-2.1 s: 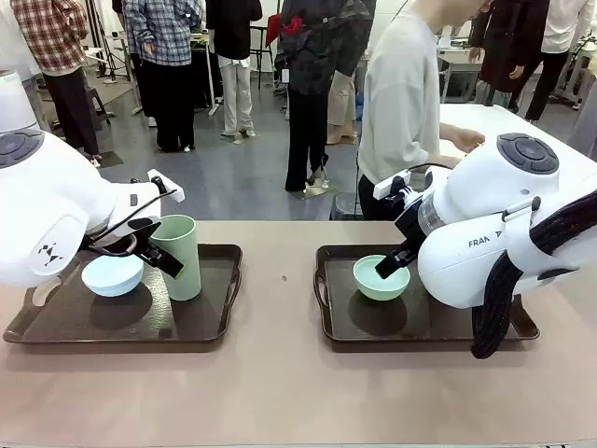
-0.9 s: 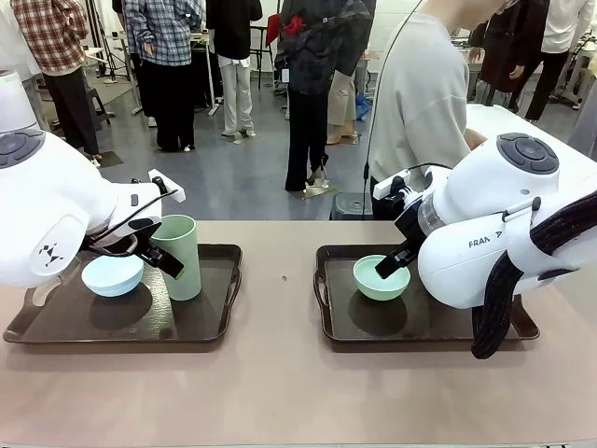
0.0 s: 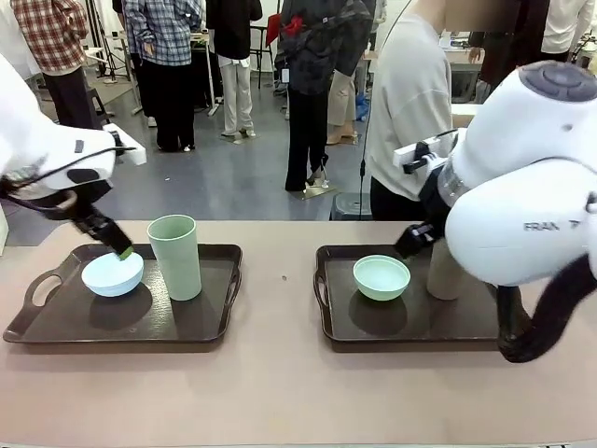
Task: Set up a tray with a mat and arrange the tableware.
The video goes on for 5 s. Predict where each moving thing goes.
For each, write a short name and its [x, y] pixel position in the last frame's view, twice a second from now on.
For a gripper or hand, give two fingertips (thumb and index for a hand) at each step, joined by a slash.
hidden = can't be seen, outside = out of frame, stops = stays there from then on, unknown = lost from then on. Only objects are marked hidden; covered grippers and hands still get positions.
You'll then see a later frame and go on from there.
beige cloth mat: hidden [494, 128] [493, 141] [471, 155] [433, 170] [418, 181] [405, 191] [402, 193] stops
hand on the left: outside [508, 130]/[517, 135] [492, 136]/[498, 146] [458, 148]/[458, 160] [411, 161]/[408, 172] [389, 170]/[384, 180] [370, 177]/[365, 186] [367, 179]/[362, 188] [364, 182]/[358, 191] [365, 182]/[359, 191] [383, 170]/[378, 182]
hand on the right: [487, 120]/[499, 121] [499, 116]/[515, 123] [483, 122]/[497, 127] [464, 135]/[476, 141] [436, 154]/[447, 159] [435, 166]/[446, 172] [433, 176]/[444, 183] [430, 178]/[441, 185] [427, 180]/[438, 187] [423, 180]/[434, 186] [416, 169]/[428, 176]
robot's left gripper: [123, 255]/[89, 229] [98, 265]/[65, 254] [29, 193]/[12, 217] outside outside outside outside outside outside outside [37, 144]/[19, 169]
robot's right gripper: [449, 237]/[408, 257] [537, 243]/[486, 254] outside/[584, 212] outside outside outside outside outside outside outside outside

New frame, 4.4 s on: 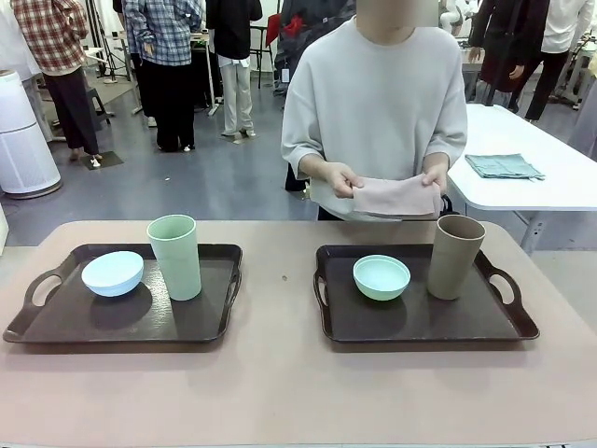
beige cloth mat: [396, 197] [401, 195] [405, 193] [410, 192] [407, 190] [405, 192] [403, 189] [412, 182] [418, 175] [410, 178] [402, 180]
hand on the left: [362, 184]/[355, 192] [379, 172]/[374, 184] [396, 161]/[393, 176] [407, 153]/[403, 171] [409, 150]/[396, 171] [405, 156]/[394, 170] [393, 155]/[385, 167] [373, 158]/[368, 169] [366, 161]/[364, 170] [377, 150]/[374, 159] [387, 138]/[385, 148]
hand on the right: [424, 182]/[436, 189] [418, 171]/[429, 178] [411, 160]/[423, 168] [407, 153]/[418, 161] [410, 150]/[413, 170] [410, 153]/[409, 166] [423, 150]/[418, 165] [456, 150]/[460, 160] [470, 150]/[482, 154] [445, 141]/[453, 147] [419, 132]/[424, 140]
robot's left gripper: outside [12, 159]/outside [133, 121]/[103, 140] [223, 166]/[176, 167] [266, 165]/[214, 165] [272, 165]/[221, 165] [329, 171]/[277, 175] [344, 205]/[295, 195] [349, 208]/[300, 196] [356, 213]/[308, 204] [378, 234]/[331, 224]
robot's right gripper: outside outside [580, 228]/[589, 227] [548, 229]/[580, 239] [542, 230]/[574, 240] [539, 228]/[571, 244] [530, 232]/[559, 265] [494, 246]/[523, 279] [492, 247]/[520, 279] [479, 238]/[493, 263] [468, 242]/[477, 264]

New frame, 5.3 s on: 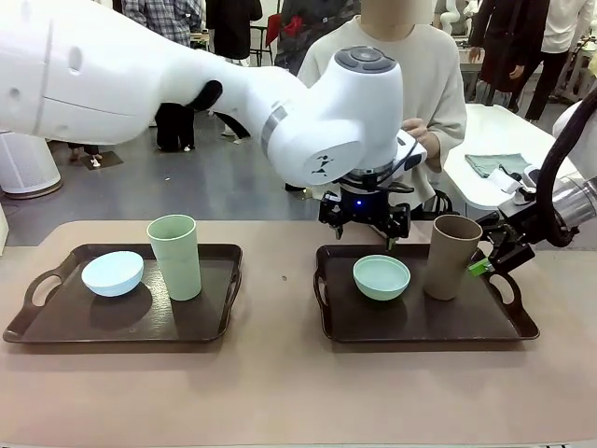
small mint green bowl: [382, 277] [382, 277] [382, 277] [382, 277] [382, 277] [382, 277] [380, 276] [379, 259] [382, 208] [385, 161] [383, 173]
tall brown cup: [451, 257] [451, 257] [450, 258] [447, 256] [446, 256] [445, 257] [444, 257] [453, 239] [483, 179] [502, 147] [502, 149]
beige cloth mat: [396, 182] [396, 185] [409, 189] [405, 190] [403, 192] [400, 194] [393, 197] [388, 189] [401, 154] [403, 163] [409, 224]
hand on the left: [394, 131]/[391, 141] [402, 131]/[400, 141] [408, 129]/[405, 140] [404, 136]/[403, 145] [400, 142]/[400, 148] [386, 147]/[385, 154] [350, 145]/[347, 155] [312, 127]/[308, 138] [294, 82]/[294, 93] [320, 93]/[319, 107] [327, 200]/[329, 213]
hand on the right: [404, 126]/[407, 136] [409, 131]/[409, 143] [416, 131]/[420, 139] [412, 134]/[416, 143] [408, 138]/[413, 147] [417, 146]/[418, 156] [446, 153]/[447, 162] [473, 140]/[479, 146] [502, 79]/[508, 87] [515, 90]/[522, 97] [513, 193]/[519, 204]
robot's left gripper: [388, 244]/[341, 234] [372, 246]/[329, 237] [368, 252]/[325, 246] [367, 268]/[323, 262] [369, 273]/[327, 269] [359, 269]/[350, 269] [358, 274]/[347, 274] [351, 269]/[349, 269] [351, 210]/[349, 209] [353, 159]/[350, 159] [351, 170]/[349, 170]
robot's right gripper: [457, 249]/[471, 271] [454, 252]/[469, 275] [443, 252]/[457, 277] [437, 252]/[451, 278] [434, 255]/[448, 280] [432, 264]/[439, 277] [432, 264]/[439, 277] [433, 261]/[440, 272] [458, 187]/[479, 214] [472, 156]/[495, 186] [472, 157]/[495, 187]

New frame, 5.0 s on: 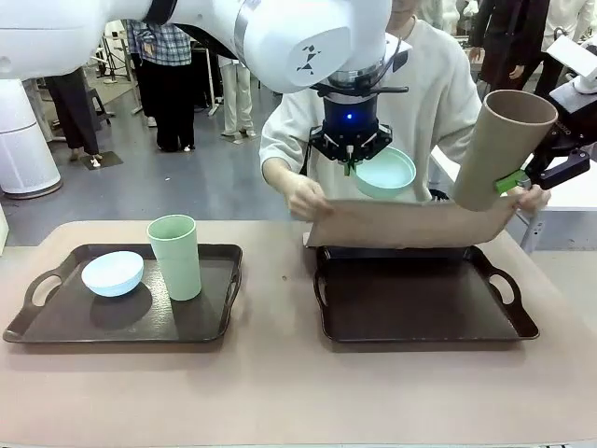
small mint green bowl: [383, 173] [384, 172] [384, 172] [384, 172] [384, 172] [384, 172] [384, 189] [384, 219] [381, 237] [379, 252] [380, 259]
tall brown cup: [502, 149] [502, 149] [502, 149] [502, 149] [502, 149] [502, 149] [495, 168] [483, 202] [477, 220] [471, 237] [466, 247]
beige cloth mat: [409, 224] [418, 259] [428, 294] [433, 314] [432, 312] stops
hand on the left: [327, 200]/[329, 213] [330, 238]/[329, 258] [332, 277]/[328, 303] [329, 286]/[323, 312] [317, 251]/[311, 270] [306, 216]/[300, 227] [305, 211]/[300, 219] [311, 214]/[306, 221] [309, 219]/[303, 226] [304, 223]/[298, 231] [352, 215]/[350, 224]
hand on the right: [513, 193]/[519, 204] [521, 237]/[530, 249] [529, 280]/[542, 293] [520, 290]/[534, 304] [487, 251]/[497, 263] [453, 212]/[461, 222] [435, 210]/[440, 218] [423, 215]/[427, 222] [418, 216]/[423, 223] [413, 216]/[418, 223] [418, 196]/[426, 200]
robot's left gripper: [351, 170]/[349, 170] [353, 169]/[350, 169] [352, 169]/[350, 169] [353, 169]/[350, 169] [353, 169]/[350, 169] [353, 169]/[350, 169] [353, 169]/[350, 169] [354, 218]/[352, 218] [349, 258]/[347, 258] [351, 252]/[349, 252] [355, 262]/[353, 262]
robot's right gripper: [472, 157]/[495, 187] [472, 157]/[495, 187] [472, 157]/[495, 187] [472, 157]/[495, 187] [472, 157]/[495, 187] [472, 157]/[495, 187] [472, 157]/[495, 187] [460, 204]/[481, 232] [451, 240]/[470, 267] [452, 237]/[471, 265] [448, 251]/[467, 277]

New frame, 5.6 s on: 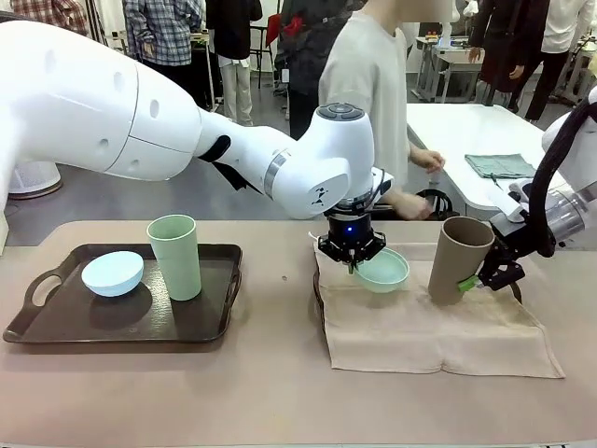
light blue cloth mat: [504, 167] [504, 167] [504, 167] [504, 167] [503, 164] [479, 153] [457, 153] [419, 158] [366, 161] [280, 160] [221, 159]
hand on the left: [427, 203]/[431, 214] [470, 182]/[473, 191] [507, 164]/[509, 173] [516, 163]/[519, 173] [513, 163]/[515, 174] [498, 147]/[503, 158] [467, 148]/[467, 161] [410, 148]/[408, 160] [343, 145]/[339, 157] [255, 138]/[250, 148] [211, 133]/[202, 143]
hand on the right: [430, 168]/[442, 167] [450, 158]/[462, 154] [468, 150]/[481, 145] [482, 152]/[493, 149] [485, 148]/[494, 149] [471, 136]/[484, 139] [456, 134]/[467, 137] [428, 140]/[438, 144] [385, 143]/[394, 149] [304, 144]/[307, 155] [238, 154]/[241, 163]
robot's left gripper: [354, 270]/[353, 270] [354, 274]/[352, 274] [365, 273]/[342, 273] [377, 261]/[335, 262] [374, 236]/[327, 237] [337, 205]/[287, 200] [302, 174]/[248, 168] [313, 186]/[261, 180] [314, 183]/[262, 177] [276, 167]/[223, 165] [110, 155]/[54, 162]
robot's right gripper: [442, 260]/[460, 286] [440, 265]/[458, 291] [443, 258]/[463, 289] [464, 235]/[484, 266] [491, 234]/[508, 259] [509, 179]/[505, 197] [503, 171]/[484, 189] [510, 173]/[492, 190] [507, 173]/[490, 190] [534, 178]/[509, 193] [555, 207]/[532, 211]

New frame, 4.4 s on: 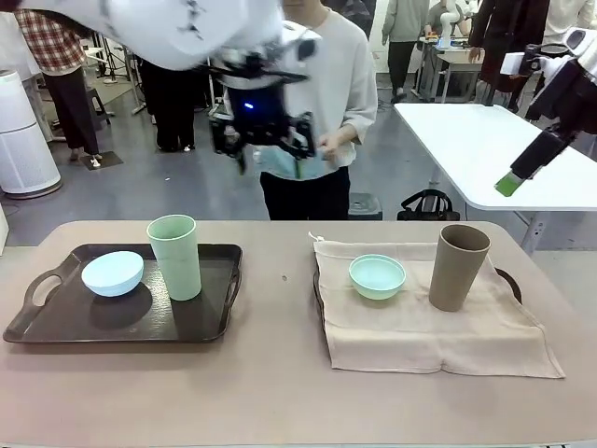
light blue cloth mat: [294, 161] [227, 156] [196, 169] [166, 183] [155, 184] [146, 186] [140, 186] [144, 185] [150, 179] [151, 169] [167, 160]
hand on the left: [264, 140]/[260, 150] [218, 131]/[209, 140] [181, 144]/[173, 153] [143, 158]/[136, 166] [125, 162]/[115, 170] [114, 163]/[103, 172] [107, 164]/[96, 174] [109, 163]/[98, 172] [116, 152]/[106, 161] [126, 128]/[122, 136] [149, 122]/[153, 136]
hand on the right: [319, 143]/[323, 154] [243, 151]/[245, 161] [219, 163]/[224, 172] [196, 175]/[202, 184] [192, 171]/[199, 179] [185, 170]/[193, 178] [179, 169]/[188, 178] [182, 166]/[191, 175] [192, 169]/[198, 179] [187, 175]/[182, 190] [174, 136]/[154, 157]
robot's left gripper: [298, 173]/[245, 170] [137, 157]/[81, 160] [60, 159]/[9, 186] [67, 158]/[17, 184] [33, 157]/outside outside outside stops
robot's right gripper: [523, 175]/[502, 191] [552, 204]/[527, 212] outside outside outside outside outside outside outside outside outside

